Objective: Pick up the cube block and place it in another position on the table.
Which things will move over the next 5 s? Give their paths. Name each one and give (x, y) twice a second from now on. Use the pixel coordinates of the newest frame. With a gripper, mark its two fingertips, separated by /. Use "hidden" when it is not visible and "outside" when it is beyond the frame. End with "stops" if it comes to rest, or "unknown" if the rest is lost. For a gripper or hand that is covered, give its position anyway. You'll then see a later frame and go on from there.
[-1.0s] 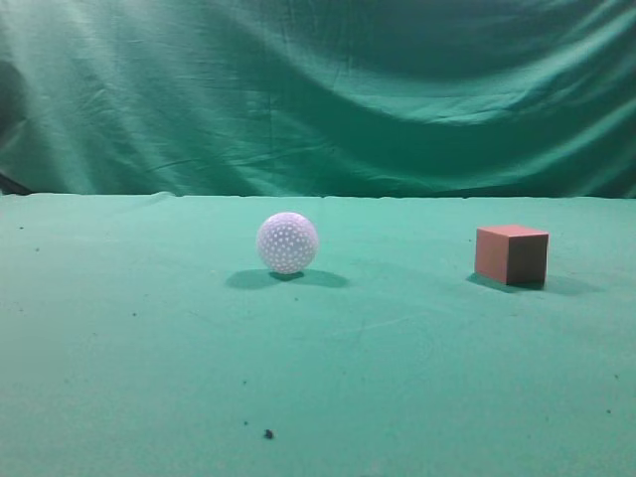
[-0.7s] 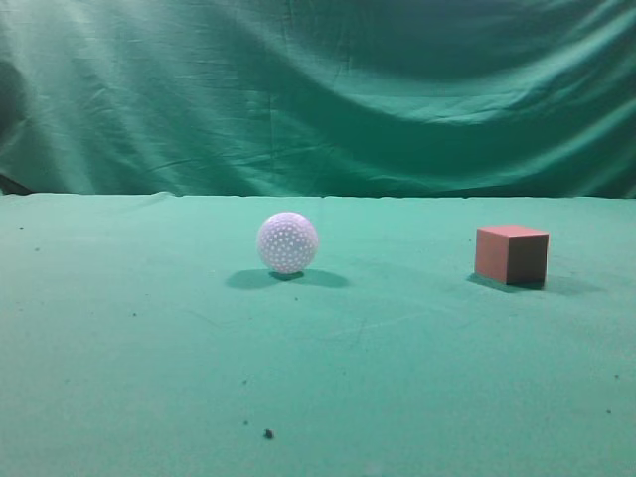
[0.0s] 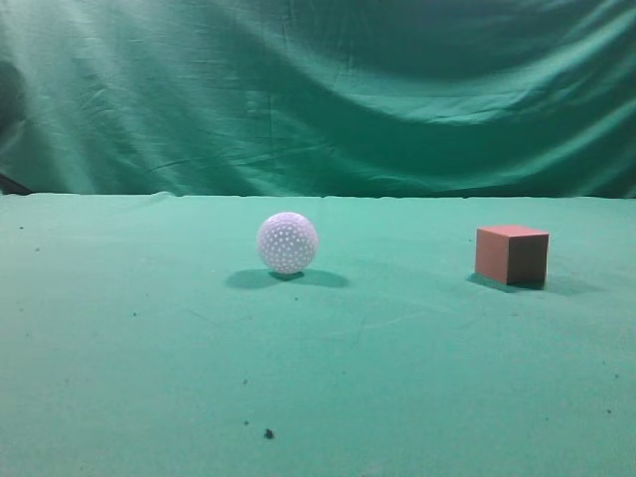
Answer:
red cube block: (512, 254) (512, 254) (512, 254) (512, 254) (515, 246) (529, 213) (543, 181) (544, 185) (539, 207) (536, 220) (536, 220)
black robot gripper: outside outside outside outside (516, 178)/(602, 175) (524, 178)/(592, 174) (532, 178)/(582, 174) outside outside outside outside

